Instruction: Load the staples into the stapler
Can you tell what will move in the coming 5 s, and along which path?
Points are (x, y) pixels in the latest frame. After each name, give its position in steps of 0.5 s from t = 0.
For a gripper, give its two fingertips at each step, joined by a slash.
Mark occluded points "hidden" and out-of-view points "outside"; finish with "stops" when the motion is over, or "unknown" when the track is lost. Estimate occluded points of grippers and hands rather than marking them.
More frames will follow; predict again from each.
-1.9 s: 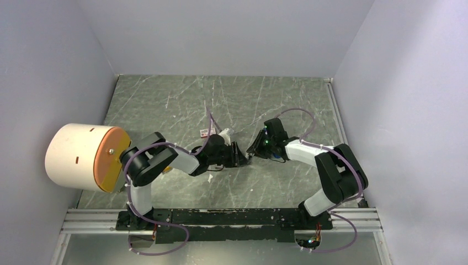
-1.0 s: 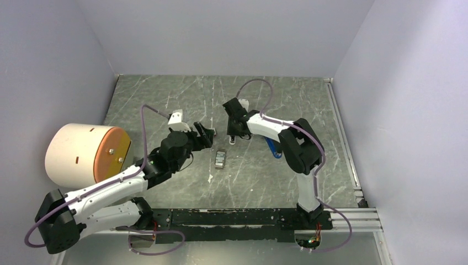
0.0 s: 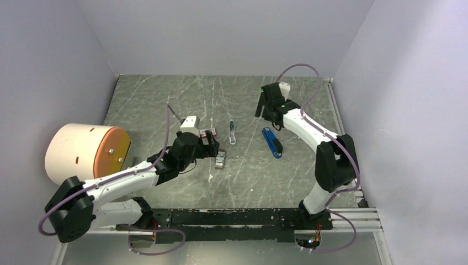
blue and black stapler: (273, 143) (273, 143) (267, 143) (255, 144) (246, 144) (246, 144) (246, 144) (246, 144) (246, 146) stops
robot's left gripper: (200, 143)/(219, 143) (216, 147)/(232, 150) (216, 147)/(233, 151) (216, 153)/(231, 157) (216, 156)/(230, 158) (213, 155)/(228, 156) (213, 155)/(228, 155) (213, 155)/(228, 156) (220, 158)/(236, 158) (232, 161)/(240, 160) (239, 162)/(242, 161)
robot's right gripper: (260, 114)/(276, 118) (261, 131)/(278, 132) (264, 145)/(276, 146) (256, 149)/(262, 150) (239, 146)/(253, 147) (242, 142)/(256, 143) (243, 150)/(252, 151) (244, 150)/(250, 150) (247, 149)/(252, 150) (246, 153)/(251, 155) (245, 154)/(250, 156)

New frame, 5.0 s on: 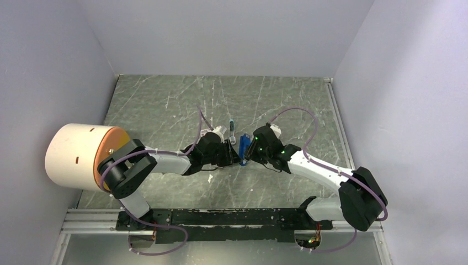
blue and black stapler: (245, 149) (247, 149) (249, 150) (250, 148) (250, 144) (249, 142) (249, 139) stops
robot's left gripper: (238, 162)/(242, 161) (243, 161)/(243, 161) (243, 166)/(244, 166) (244, 167)/(245, 167) (244, 169)/(245, 169) (244, 169)/(245, 169) (243, 171)/(244, 171) (241, 171)/(244, 171) (233, 163)/(239, 164) (219, 150)/(225, 151) (211, 158)/(217, 158)
robot's right gripper: (245, 154)/(250, 156) (249, 153)/(254, 155) (254, 148)/(260, 150) (260, 129)/(266, 130) (257, 114)/(262, 115) (251, 113)/(259, 114) (247, 115)/(255, 117) (243, 110)/(257, 113) (248, 108)/(264, 112) (250, 132)/(260, 133) (249, 124)/(254, 125)

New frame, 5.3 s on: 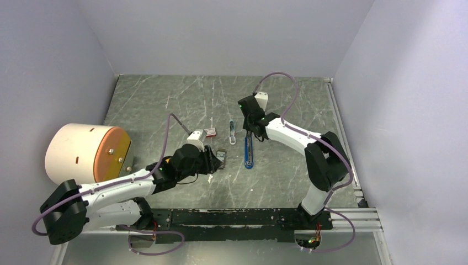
robot's left gripper: (215, 162)/(222, 162) (216, 161)/(222, 162) (204, 150)/(211, 151) (190, 158)/(198, 159) (186, 156)/(195, 157) (174, 153)/(183, 151) (172, 153)/(182, 152) (172, 155)/(182, 153) stops
robot's right gripper: (248, 124)/(252, 124) (245, 128)/(254, 129) (238, 146)/(248, 147) (235, 151)/(239, 151) (222, 150)/(232, 150) (219, 158)/(224, 158) (220, 158)/(224, 158) (217, 157)/(221, 157) (217, 160)/(223, 159) (218, 159)/(222, 159) (217, 155)/(220, 155)

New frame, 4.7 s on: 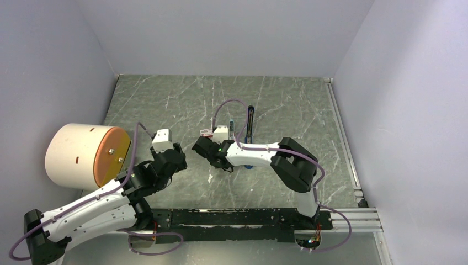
robot's left gripper: (172, 156)/(184, 154) (173, 156)/(185, 154) (176, 158)/(187, 156) (188, 172)/(205, 170) (198, 173)/(213, 170) (204, 171)/(217, 167) (209, 170)/(213, 169) (206, 169)/(208, 168) stops
robot's right gripper: (218, 159)/(221, 159) (217, 153)/(221, 153) (218, 156)/(221, 156) (221, 147)/(232, 146) (216, 147)/(227, 146) (224, 151)/(233, 150) (227, 153)/(236, 152) (219, 154)/(226, 152) (217, 160)/(220, 159) stops

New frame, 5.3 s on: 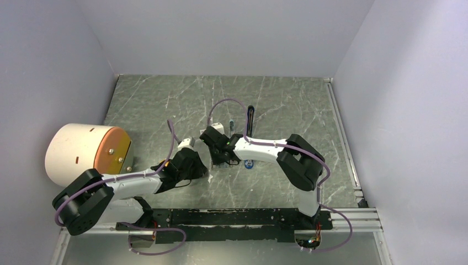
robot's right gripper: (215, 160)/(219, 159) (216, 160)/(218, 159) (215, 155)/(218, 155) (235, 144)/(238, 144) (249, 143)/(252, 143) stops

